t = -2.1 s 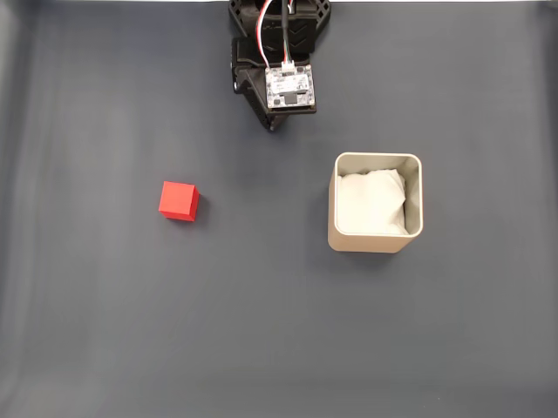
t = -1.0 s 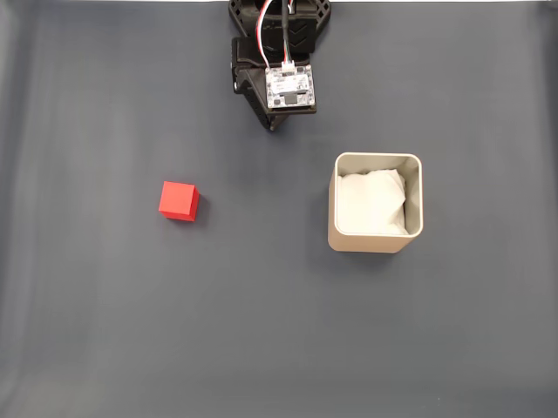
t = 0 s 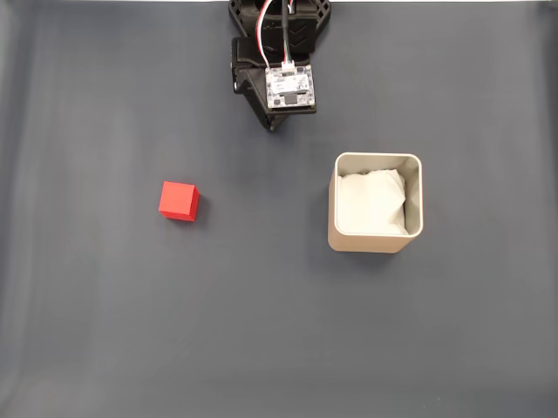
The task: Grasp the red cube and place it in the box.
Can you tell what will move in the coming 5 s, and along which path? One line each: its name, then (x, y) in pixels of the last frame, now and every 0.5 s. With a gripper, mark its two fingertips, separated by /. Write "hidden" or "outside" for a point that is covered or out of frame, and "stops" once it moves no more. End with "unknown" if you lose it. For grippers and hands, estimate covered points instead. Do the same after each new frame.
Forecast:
black robot gripper: (269, 130)/(273, 131) (267, 142)/(273, 143) (266, 155)/(272, 155) (260, 166)/(267, 167) (231, 169)/(241, 172) (197, 171)/(217, 177) (166, 174)/(206, 185) (154, 175)/(216, 187) (156, 179)/(223, 192) (157, 187)/(224, 202) (155, 194)/(222, 209)

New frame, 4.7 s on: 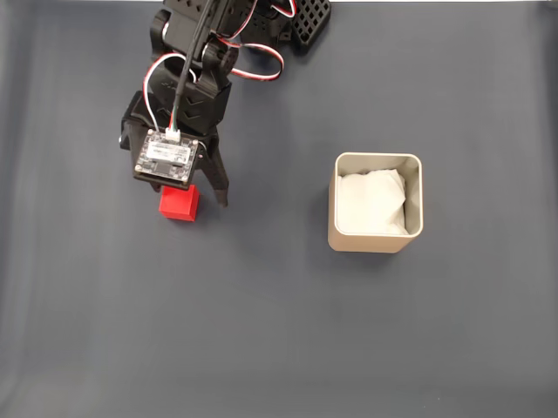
red cube: (179, 201) (179, 201) (179, 201) (179, 201) (177, 199) (175, 196) (188, 190) (222, 179) (255, 167) (290, 163) (325, 168)
black robot gripper: (157, 191)/(224, 206) (154, 197)/(221, 212) (153, 199)/(219, 215) (154, 201)/(221, 215) (155, 200)/(210, 212) (156, 199)/(199, 209) (170, 194)/(207, 201) (202, 184)/(242, 187) (234, 173)/(278, 172) (268, 170)/(312, 164) (303, 179)/(345, 164)

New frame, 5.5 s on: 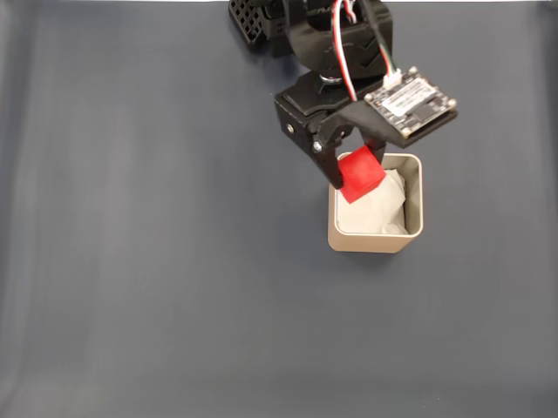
red cube: (360, 174) (374, 177) (384, 179) (387, 183) (376, 197) (356, 212) stops
black robot gripper: (338, 187)/(378, 164) (352, 191)/(391, 166) (361, 193)/(400, 167) (365, 196)/(405, 169) (368, 200)/(420, 168) (368, 200)/(437, 162) (366, 203)/(421, 174) (336, 207)/(360, 198) (276, 199)/(284, 199) (259, 170)/(267, 171) (256, 154)/(262, 155)

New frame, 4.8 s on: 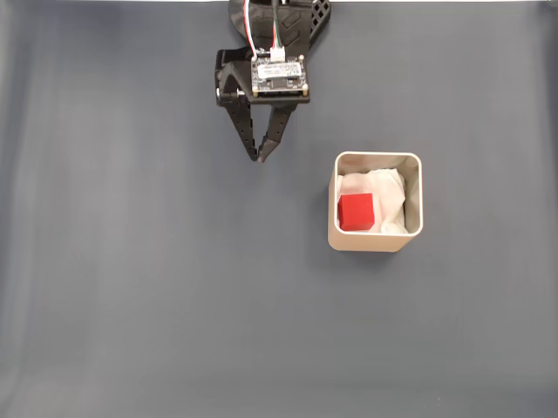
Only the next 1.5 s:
black robot gripper: (255, 160)/(262, 161) (257, 146)/(262, 147) (265, 132)/(269, 132) (264, 130)/(269, 131)

